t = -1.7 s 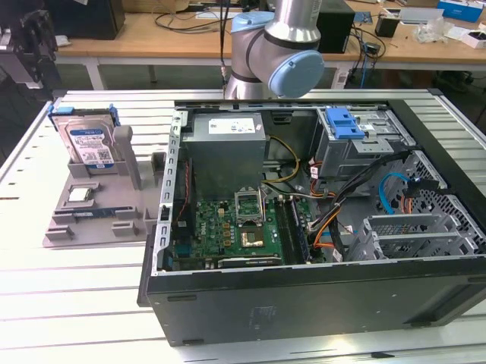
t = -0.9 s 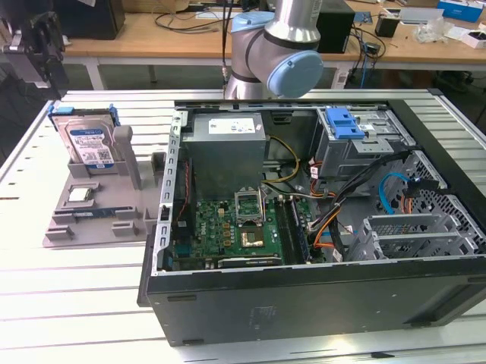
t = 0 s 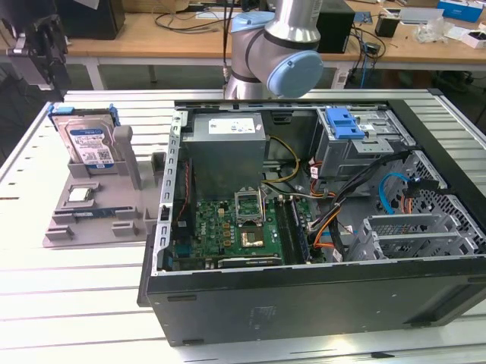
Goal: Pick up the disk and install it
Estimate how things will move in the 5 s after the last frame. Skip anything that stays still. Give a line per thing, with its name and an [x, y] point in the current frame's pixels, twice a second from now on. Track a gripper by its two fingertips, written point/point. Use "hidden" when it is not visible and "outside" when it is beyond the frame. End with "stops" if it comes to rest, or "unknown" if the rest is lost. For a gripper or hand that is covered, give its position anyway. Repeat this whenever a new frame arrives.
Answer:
black robot gripper: [57, 101]/[65, 87] [60, 102]/[68, 88] [63, 106]/[71, 91] [65, 111]/[73, 95] [65, 117]/[73, 102] [67, 125]/[76, 110] [70, 132]/[78, 118] [73, 135]/[79, 123] [75, 135]/[79, 126] [73, 130]/[76, 121] [71, 126]/[75, 117]

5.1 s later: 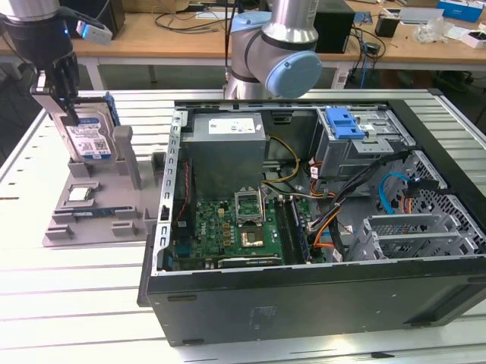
hard disk in blue caddy: [87, 131] [86, 127] [84, 122] [83, 117] [81, 111] [80, 107] [78, 102] [76, 96] [73, 90] [70, 83] [67, 75]
black robot gripper: [71, 125]/[74, 116] [69, 120]/[73, 111] [67, 114]/[71, 105] [64, 108]/[68, 100] [62, 102]/[66, 94] [59, 98]/[64, 89] [57, 92]/[62, 84] [54, 85]/[58, 77] [51, 79]/[56, 72] [47, 72]/[52, 64] [43, 63]/[49, 56]

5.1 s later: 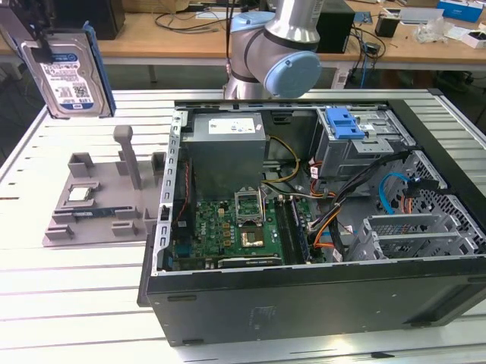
hard disk in blue caddy: [66, 74] [62, 65] [59, 57] [55, 49] [52, 40] [49, 31] [45, 22] [42, 13] [44, 13] [52, 13] [74, 13]
black robot gripper: [43, 61]/[48, 55] [39, 53]/[44, 46] [35, 44]/[40, 37] [30, 35]/[36, 29] outside outside outside outside outside outside outside

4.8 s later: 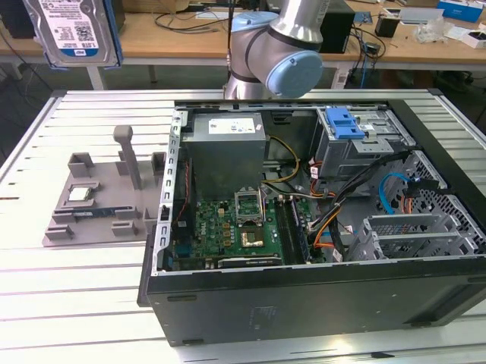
hard disk in blue caddy: [68, 13] [84, 13] [99, 13] [114, 13] [117, 16] [121, 20] [124, 24] [126, 28] [128, 32] [130, 35] [131, 39]
black robot gripper: outside outside outside outside outside [102, 2]/[106, 0] [103, 4]/[107, 1] [105, 8]/[109, 2] [107, 11]/[110, 5] [108, 15]/[111, 8] [109, 18]/[113, 11]

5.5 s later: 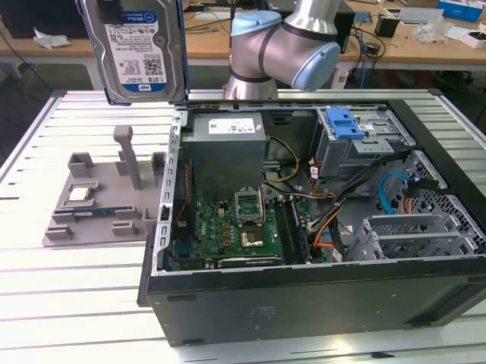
hard disk in blue caddy: [134, 45] [136, 50] [137, 55] [140, 59] [142, 64] [143, 68] [144, 74] [146, 82] [170, 85] [200, 88] [230, 90]
black robot gripper: [112, 24]/[115, 17] [113, 29]/[117, 21] [115, 34]/[118, 26] [116, 38]/[120, 30] [118, 42]/[122, 34] [119, 47]/[123, 38] [120, 53]/[123, 43] [121, 61]/[124, 51] [146, 64]/[149, 54] [178, 67]/[180, 57] [210, 70]/[211, 59]

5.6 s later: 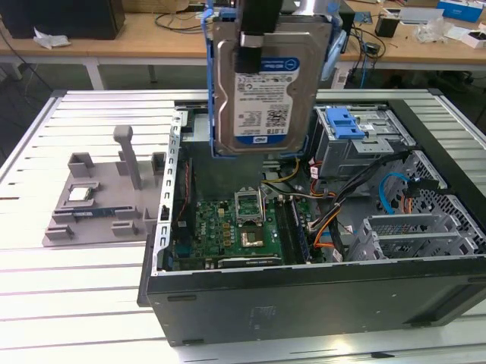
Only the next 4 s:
hard disk in blue caddy: [266, 93] [284, 95] [302, 98] [321, 101] [339, 105] [358, 109] [377, 114] [396, 118] [415, 121]
black robot gripper: [248, 73]/[248, 62] [267, 75]/[266, 64] [287, 78]/[285, 67] [308, 82]/[305, 71] [328, 87]/[324, 75] [348, 91]/[343, 80] [369, 97]/[364, 85] [391, 101]/[384, 89] [413, 104]/[406, 92]

